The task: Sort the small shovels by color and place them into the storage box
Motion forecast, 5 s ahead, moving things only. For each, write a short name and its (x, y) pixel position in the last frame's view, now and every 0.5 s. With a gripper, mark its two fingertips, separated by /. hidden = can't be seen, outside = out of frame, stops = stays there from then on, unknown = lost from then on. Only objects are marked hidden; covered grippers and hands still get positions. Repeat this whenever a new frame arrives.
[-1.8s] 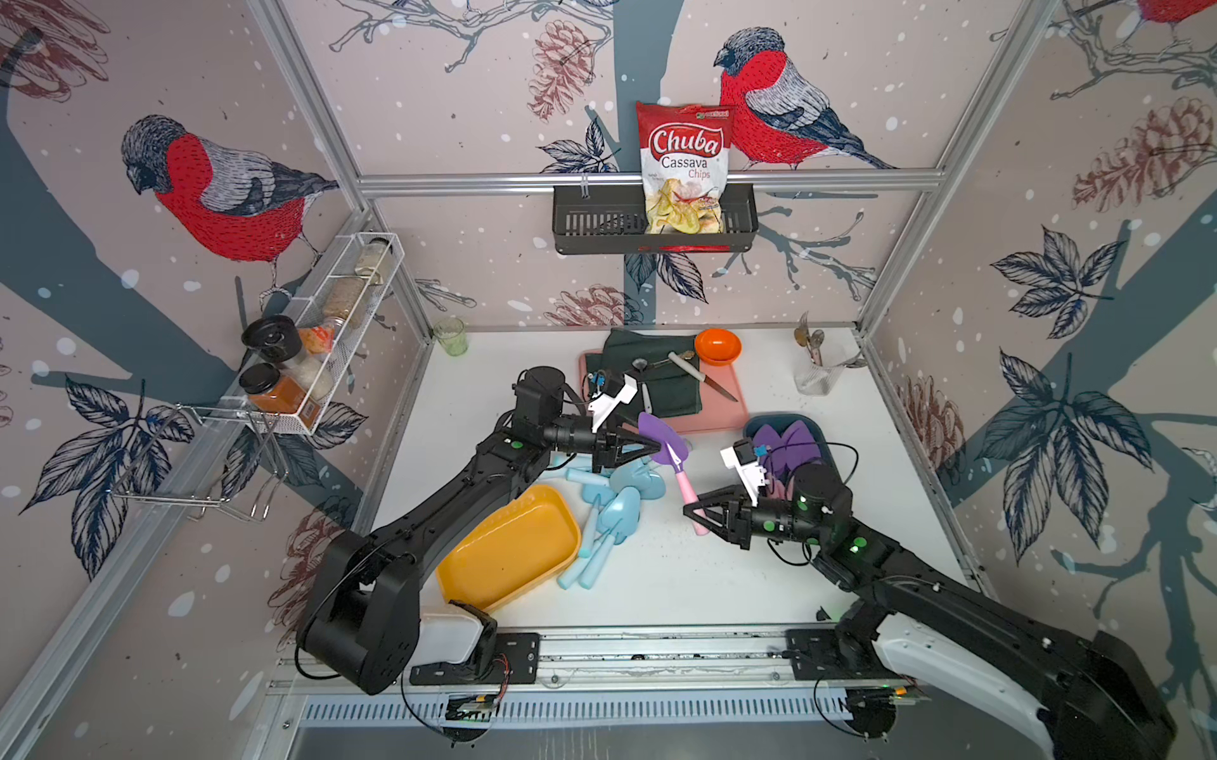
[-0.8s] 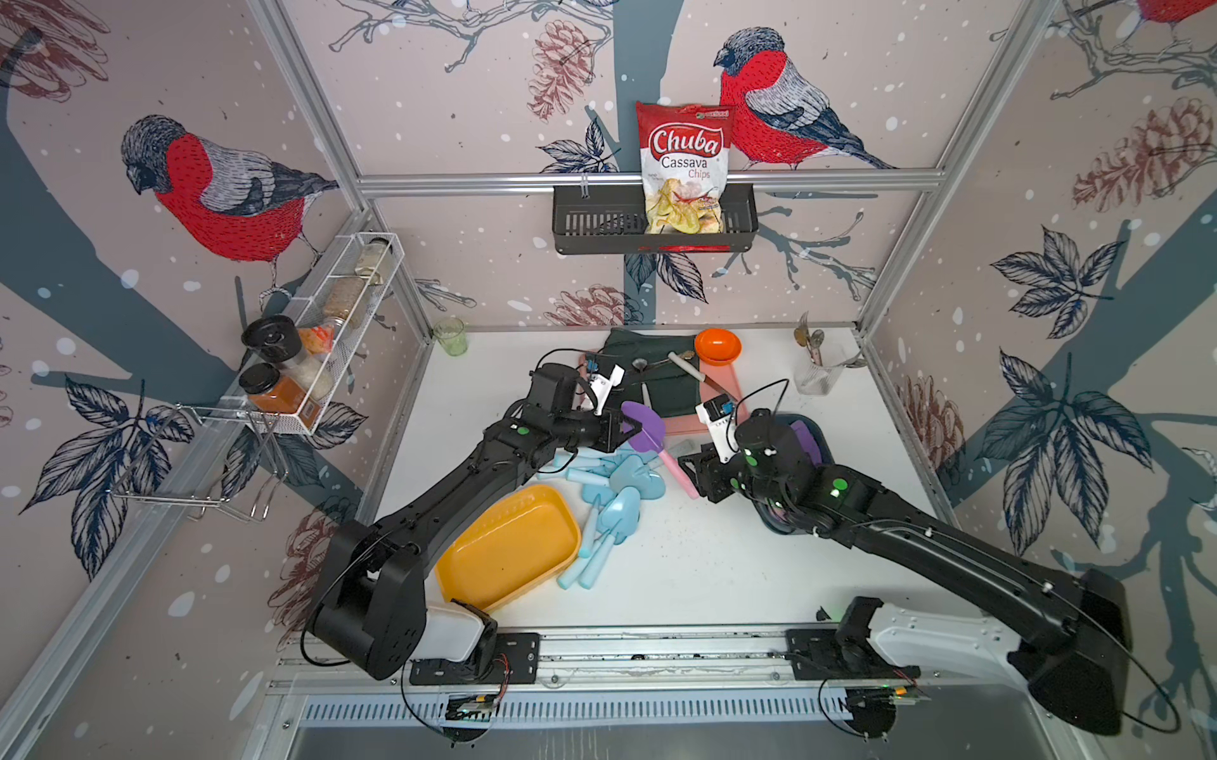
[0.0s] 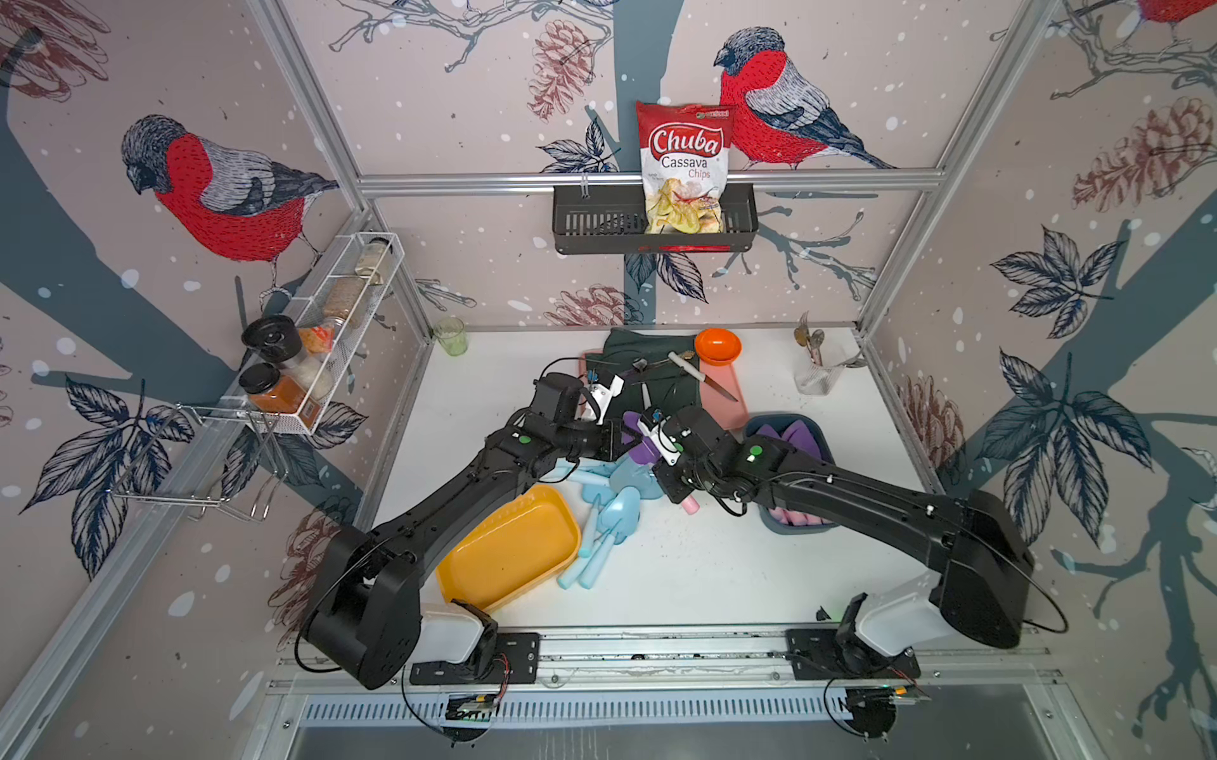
purple shovel with pink handle: (656, 454) (745, 437) (787, 450) (786, 460) (775, 465) stops
robot's left gripper: (639, 438)/(640, 438) (620, 444)/(643, 449) (620, 446)/(642, 454) (619, 447)/(642, 456) (619, 448)/(641, 457) (618, 451)/(640, 460) (618, 441)/(639, 456) (600, 442)/(613, 470) (572, 464)/(585, 494) (552, 470)/(567, 501) (522, 471)/(538, 503)
robot's right gripper: (658, 468)/(662, 465) (742, 454)/(750, 453) (792, 464)/(800, 465) (788, 475)/(796, 476) (780, 471)/(803, 473) (782, 477)/(795, 479) (774, 457)/(794, 460) (688, 458)/(710, 454) (671, 440)/(685, 420) (667, 452)/(671, 429) (661, 461)/(667, 438)

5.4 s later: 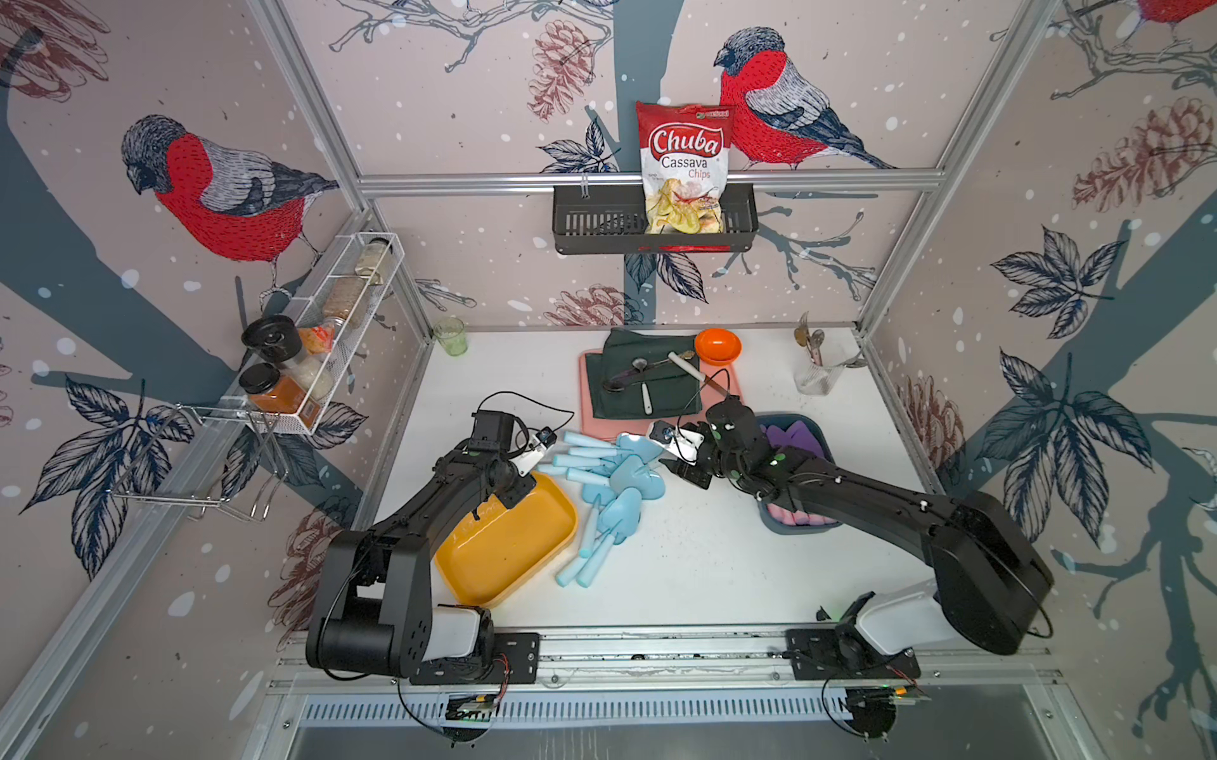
yellow storage box: (506, 541) (527, 513) (536, 505) stops
light blue shovel with pale handle: (646, 469) (646, 469) (648, 471) (650, 472) (655, 477) (660, 483) (660, 483) (660, 479) (661, 472) (657, 460) (635, 435)
robot's left gripper: (513, 471)/(526, 486) (508, 462)/(515, 464) (505, 459)/(522, 458) (490, 446)/(520, 445) (497, 449)/(527, 449) (500, 451)/(530, 451) (501, 449)/(532, 449) (503, 450)/(532, 450) (504, 450)/(534, 450) (511, 450)/(539, 451) (573, 446)/(590, 456)
robot's right gripper: (661, 461)/(669, 438) (661, 464)/(670, 441) (664, 450)/(675, 428) (678, 476)/(682, 453) (680, 479)/(683, 457) (684, 470)/(689, 448) (685, 488)/(691, 467) (686, 487)/(693, 467) (690, 499)/(697, 480) (695, 491)/(699, 482) (642, 476)/(652, 469)

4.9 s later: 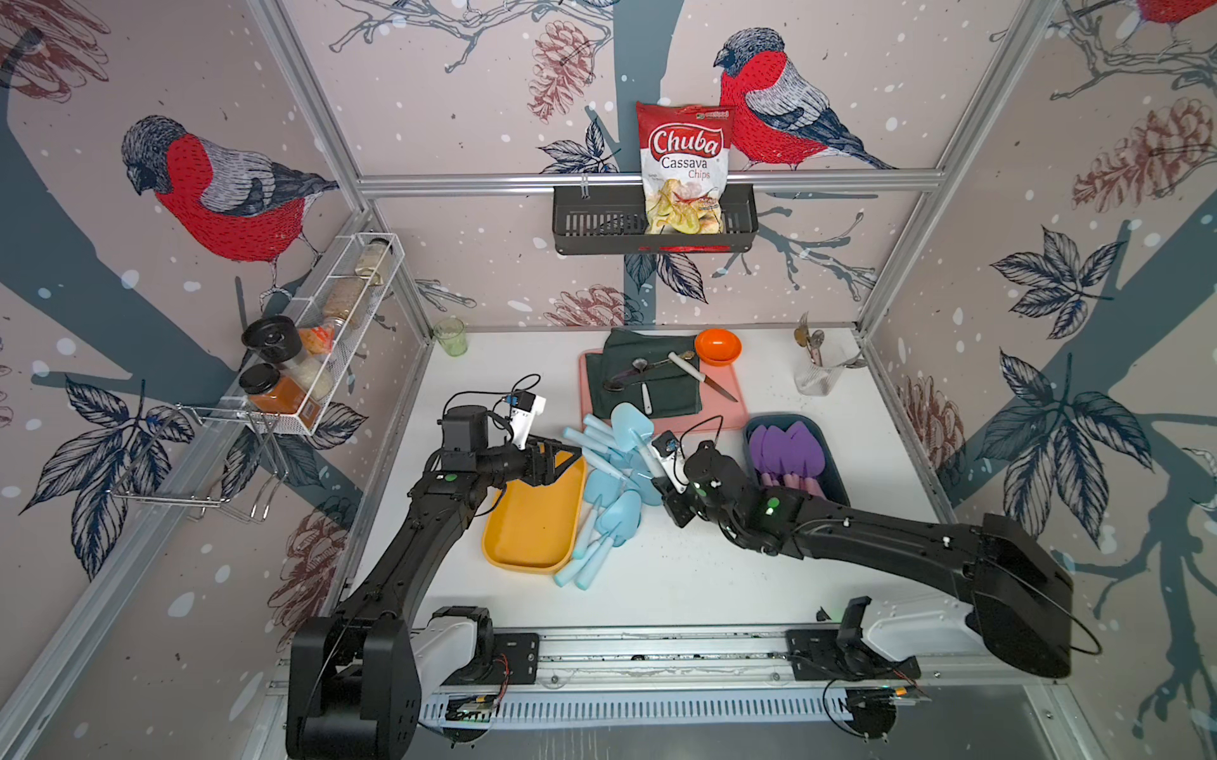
light blue shovel with pale handle: (639, 439) (620, 421) (605, 420) (607, 418) (606, 414) (607, 408) (613, 408) (610, 407) (606, 409) (598, 417) (560, 452)
robot's left gripper: (561, 444)/(580, 451) (589, 437)/(604, 450) (601, 446)/(603, 448) (608, 442)/(610, 446) (611, 441)/(612, 445) (586, 417)/(604, 428) (582, 425)/(604, 437) (589, 427)/(609, 439) (596, 430)/(611, 439) (597, 436)/(603, 440) (539, 461)/(547, 466)
robot's right gripper: (655, 480)/(664, 472) (603, 472)/(613, 469) (584, 472)/(594, 468) (586, 486)/(602, 474) (592, 478)/(598, 473) (592, 464)/(603, 462) (592, 459)/(604, 459) (589, 460)/(601, 460) (581, 462)/(592, 462) (576, 466)/(591, 466) (614, 477)/(640, 477)

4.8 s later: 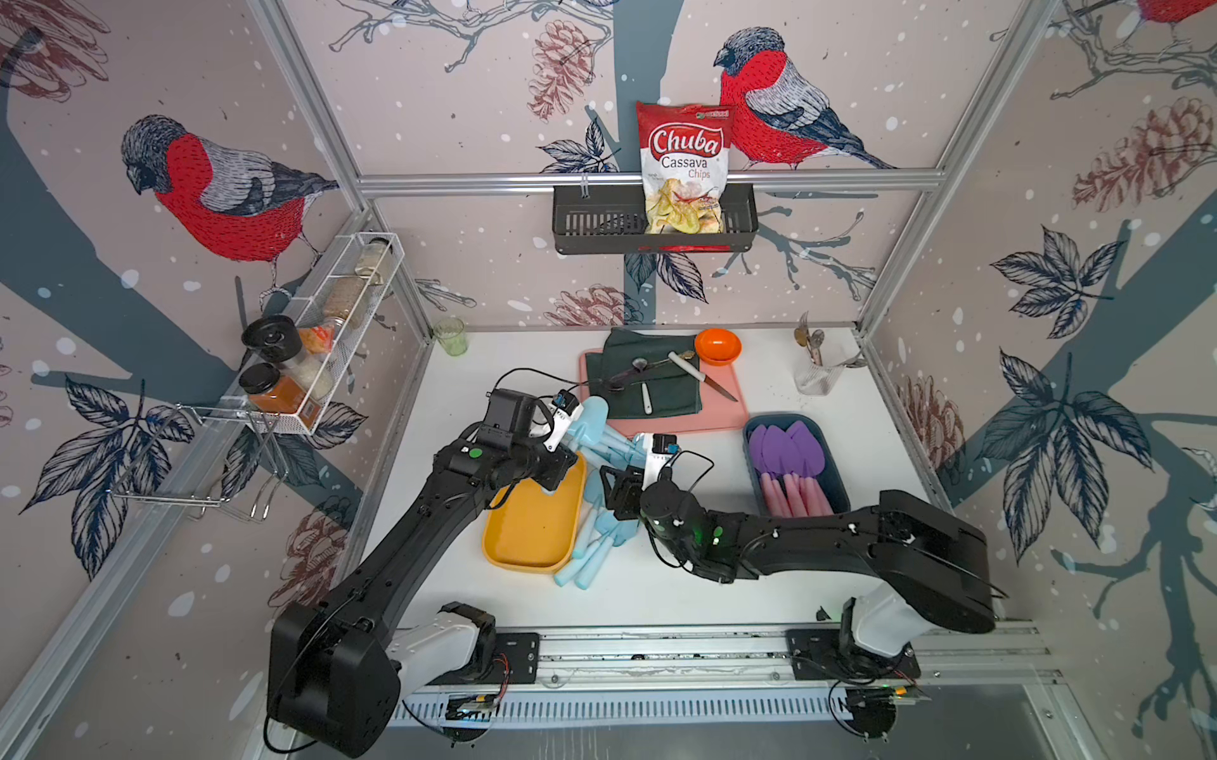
yellow storage box: (536, 505) (536, 505) (530, 505) (532, 489) stops
light blue shovel with pale handle: (578, 431) (532, 483) (530, 481) (533, 463) (528, 469) (523, 477) stops
robot's left gripper: (566, 452)/(574, 457) (516, 499)/(523, 504) (515, 498)/(523, 502) (521, 464)/(530, 465) (524, 485)/(533, 485) (513, 484)/(525, 484) (510, 467)/(527, 466) (579, 468)/(594, 475) (589, 492)/(601, 502) (580, 507)/(592, 517) (584, 500)/(590, 506)
robot's right gripper: (601, 469)/(626, 469) (621, 481)/(647, 481) (620, 486)/(645, 487) (624, 486)/(649, 487) (620, 488)/(644, 488) (619, 489)/(643, 489) (620, 485)/(643, 486) (652, 476)/(674, 479) (667, 488)/(689, 491) (670, 491)/(691, 495) (678, 489)/(699, 493)

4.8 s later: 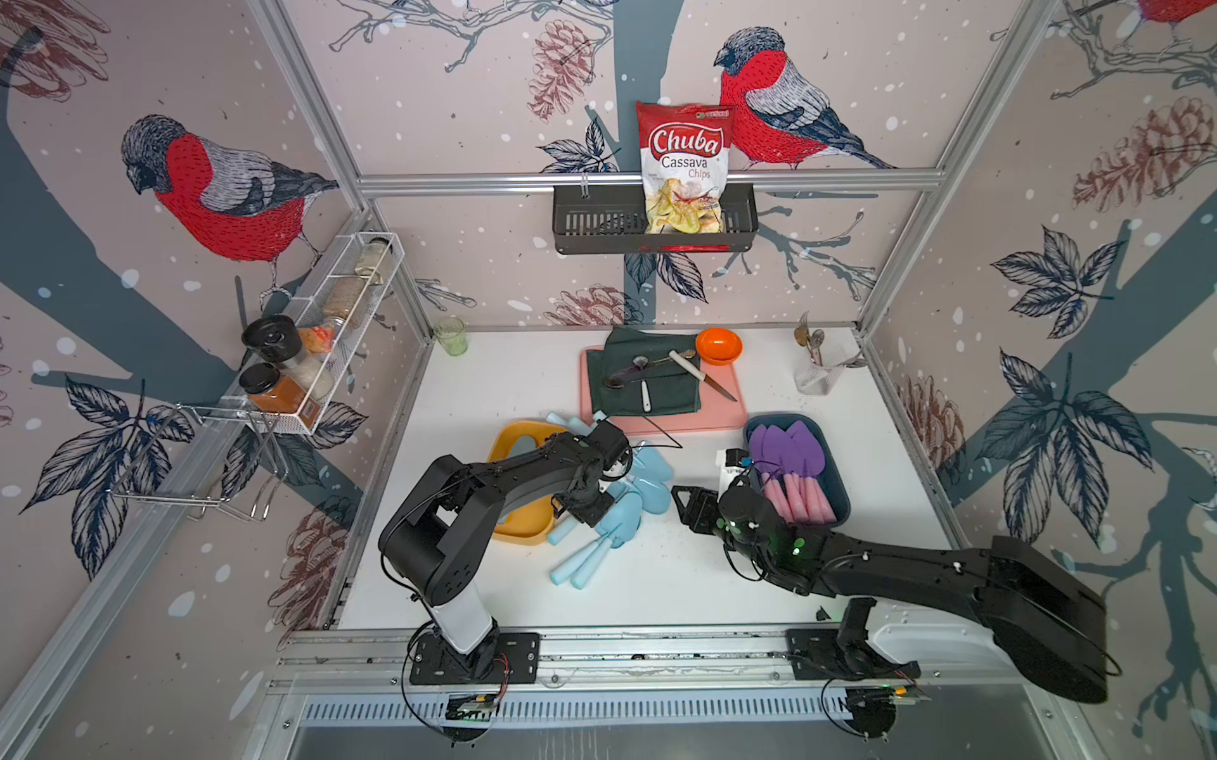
light blue shovel: (590, 507) (568, 488) (547, 469) (537, 467) (541, 480) (542, 484) (542, 484) (542, 484) (542, 484) stops
light blue shovel: (637, 486) (648, 489) (659, 492) stops
robot's left gripper: (583, 510)/(587, 513) (582, 495)/(588, 501) (554, 466)/(562, 470) (528, 478)/(535, 480) (536, 487)/(545, 490) (537, 484)/(547, 487) (496, 449)/(524, 448) (467, 471)/(499, 457) (481, 472)/(509, 457) (483, 469)/(511, 454) (482, 446)/(513, 439)
robot's right gripper: (673, 490)/(695, 494) (684, 487)/(705, 491) (688, 489)/(709, 494) (690, 492)/(711, 497) (690, 492)/(711, 497) (692, 491)/(712, 497) (648, 479)/(671, 481) (558, 476)/(582, 476) (547, 459)/(568, 460) (549, 447)/(569, 450) (575, 438)/(598, 438)

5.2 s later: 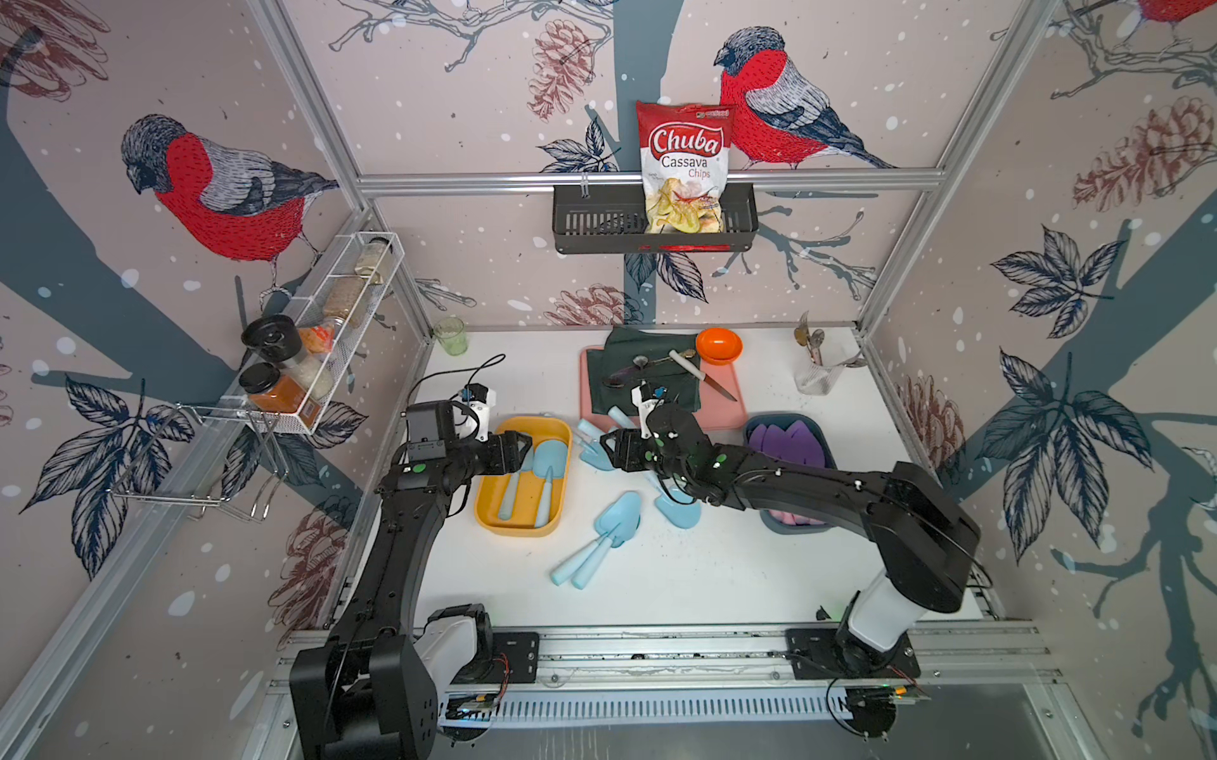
light blue shovel: (666, 494) (666, 494) (666, 494) (666, 494) (666, 494) (666, 494) (666, 494) (666, 496) (670, 479) (588, 442) (537, 444)
robot's left gripper: (499, 442)/(529, 441) (516, 446)/(544, 449) (521, 450)/(549, 453) (542, 446)/(564, 461) (618, 451)/(617, 479) (658, 459)/(646, 477) (661, 480)/(650, 490) (654, 488)/(650, 491) (661, 468)/(657, 476) (567, 431)/(573, 436) (524, 462)/(533, 462)
robot's right gripper: (600, 441)/(624, 440) (653, 454)/(678, 454) (659, 453)/(685, 451) (681, 485)/(706, 486) (713, 473)/(735, 479) (731, 480)/(752, 487) (746, 488)/(766, 496) (751, 489)/(770, 498) (750, 486)/(770, 495) (735, 477)/(755, 486) (718, 471)/(737, 479)

